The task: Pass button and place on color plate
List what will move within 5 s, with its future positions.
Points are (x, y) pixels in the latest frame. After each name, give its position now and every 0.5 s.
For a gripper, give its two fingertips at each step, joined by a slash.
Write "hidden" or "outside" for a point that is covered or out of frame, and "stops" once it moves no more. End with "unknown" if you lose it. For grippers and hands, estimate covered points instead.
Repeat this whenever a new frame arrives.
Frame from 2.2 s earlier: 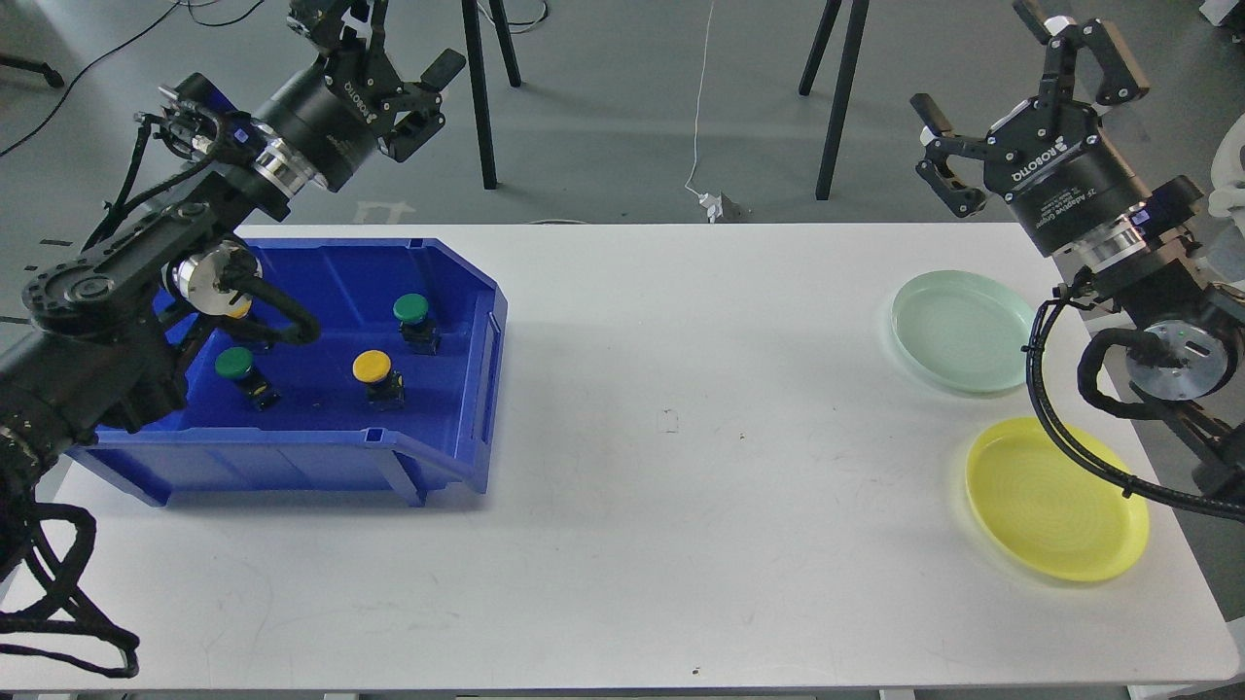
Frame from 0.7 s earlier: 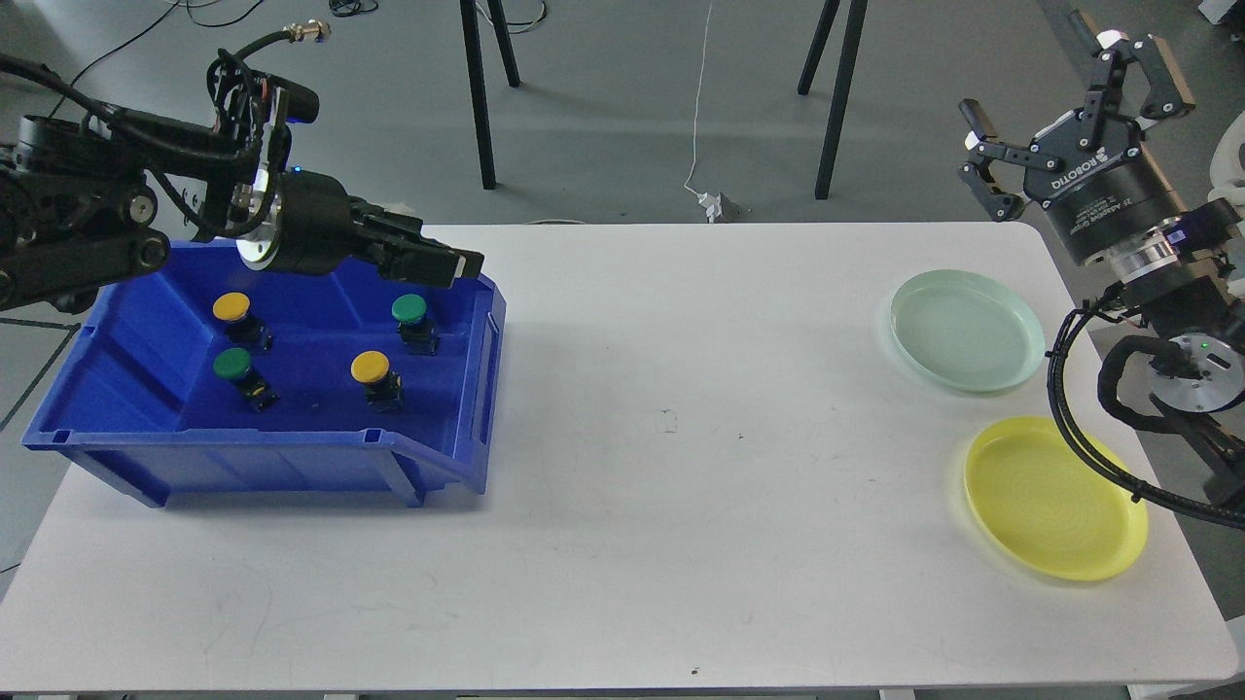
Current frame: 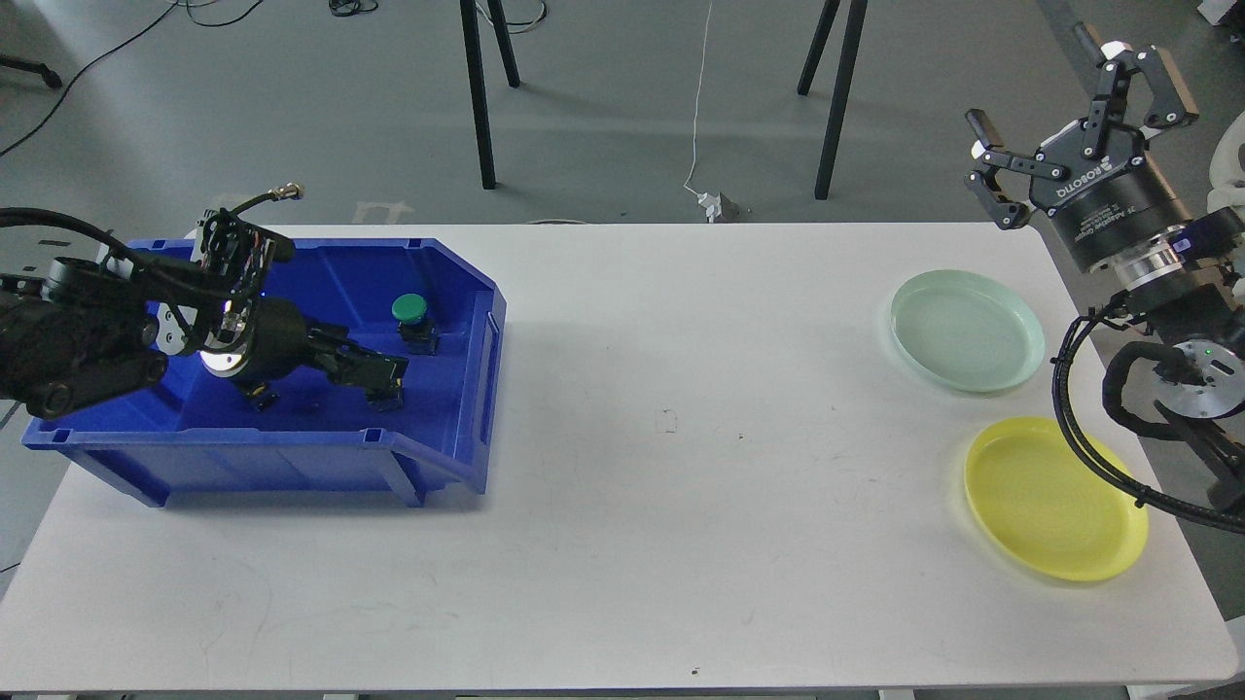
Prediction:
yellow push button: (377, 377) (377, 377) (379, 378) (389, 347) (404, 287) (419, 227) (669, 115) (763, 170) (820, 228) stops
robot's left gripper: (392, 373)/(335, 347) (378, 380)/(320, 355) (388, 387)/(336, 365) (385, 378)/(354, 365) (380, 367)/(373, 364) (362, 247)/(355, 247) (643, 85)/(641, 95) (785, 189)/(782, 198) (796, 208)/(792, 216) stops
robot's right gripper: (1081, 26)/(979, 105) (1081, 38)/(980, 116) (1080, 44)/(981, 122) (1078, 55)/(980, 131) (1082, 58)/(984, 134) (1099, 41)/(994, 116) (1113, 34)/(1004, 109) (1019, 117)/(925, 198) (929, 164)/(853, 245) (858, 190)/(801, 262) (823, 224)/(822, 225)

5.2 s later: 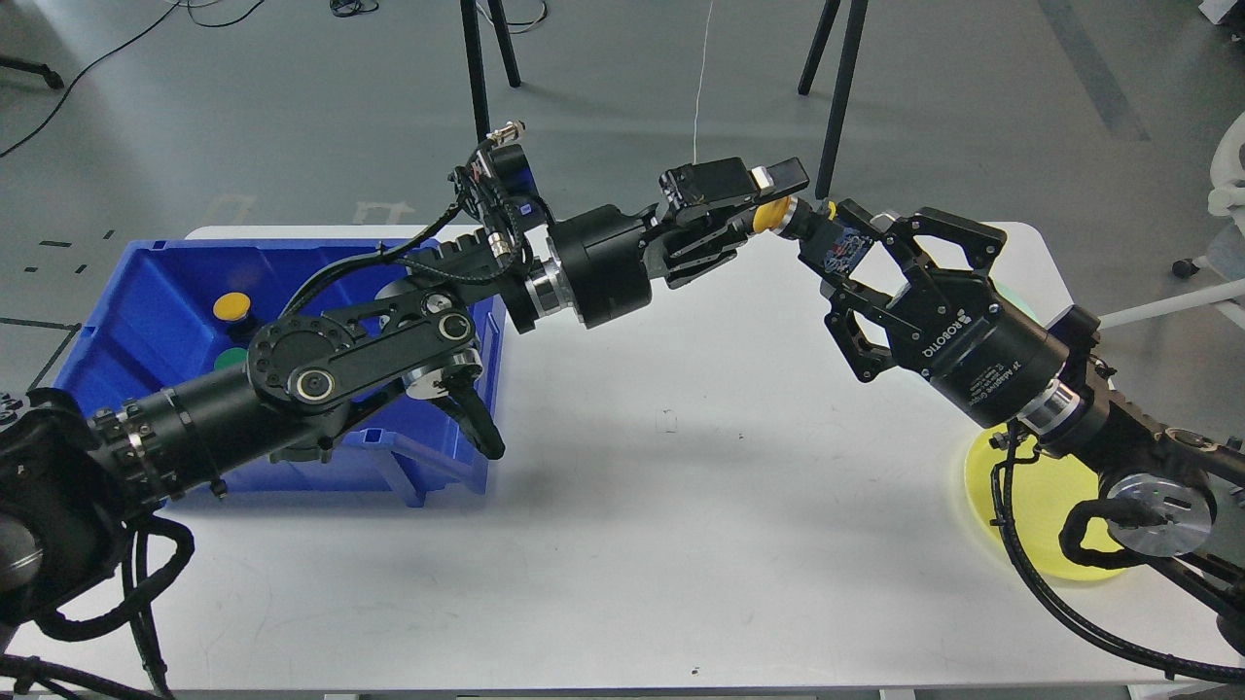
yellow push button: (813, 231) (935, 222) (1101, 363) (1117, 433) (1077, 456) (1045, 474) stops
robot's left gripper: (793, 188)/(774, 237) (793, 184)/(773, 242) (793, 184)/(773, 243) (792, 183)/(772, 242) (792, 183)/(772, 242) (775, 165)/(758, 227) (362, 122)/(343, 168) (231, 274)/(169, 275) (236, 324)/(169, 319) (255, 362)/(189, 358) (267, 376)/(204, 374)
robot's right gripper: (823, 224)/(822, 225) (880, 204)/(880, 204) (1155, 381)/(1155, 382) (1129, 458)/(1125, 464) (1111, 460)/(1071, 506) (1164, 407)/(1090, 463) outside/(1182, 275) outside/(1137, 282) outside/(1140, 292) stops

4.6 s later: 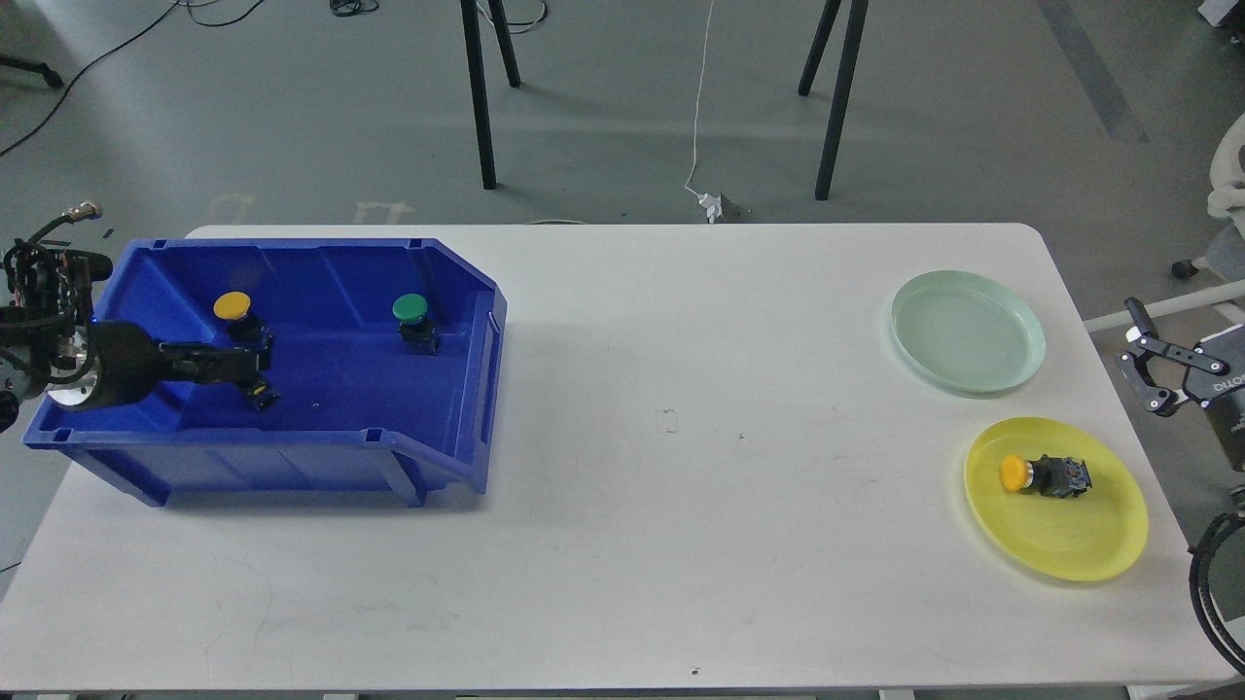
green push button: (245, 377) (245, 377) (245, 377) (243, 370) (272, 169) (704, 140) (790, 222) (789, 222) (786, 227) (794, 232) (902, 231)
robot's left gripper: (259, 365)/(194, 362) (266, 377)/(205, 375) (257, 378)/(218, 377) (239, 371)/(232, 371) (247, 178)/(242, 179) (688, 149)/(686, 156) (767, 225)/(763, 231) (768, 225)/(765, 232) (768, 226)/(763, 232) (759, 205)/(737, 246) (756, 202)/(735, 245)
robot's right gripper: outside/(1140, 295) outside/(1143, 295) outside/(1143, 302) outside/(1144, 303) outside/(1143, 302) (1085, 194)/(1004, 266) (880, 170)/(818, 259) (823, 181)/(778, 254) (782, 212)/(781, 215) (782, 214)/(781, 215) (893, 210)/(892, 211)

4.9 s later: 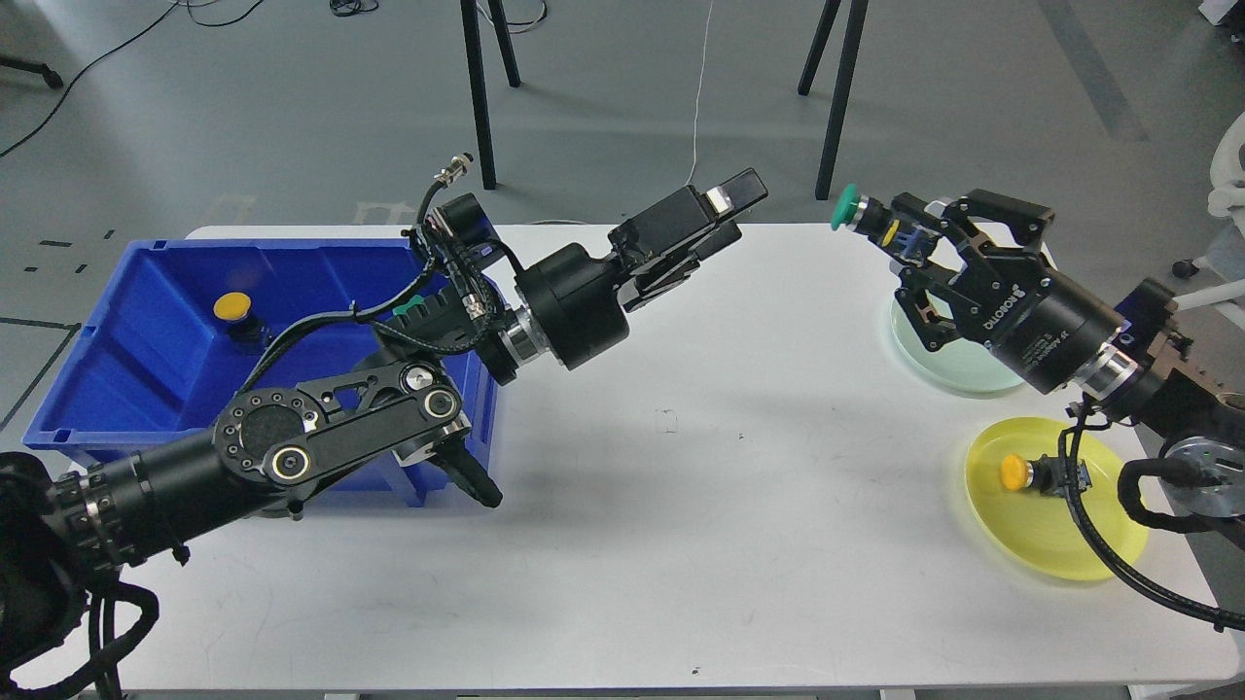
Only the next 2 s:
green push button: (885, 226) (1034, 276) (1031, 297) (987, 310) (945, 338)
robot's right gripper: (854, 213)/(853, 214) (1101, 276)/(1100, 276) (1022, 288)/(1021, 289) (1039, 281)/(1018, 311) (1039, 283)/(1015, 317)

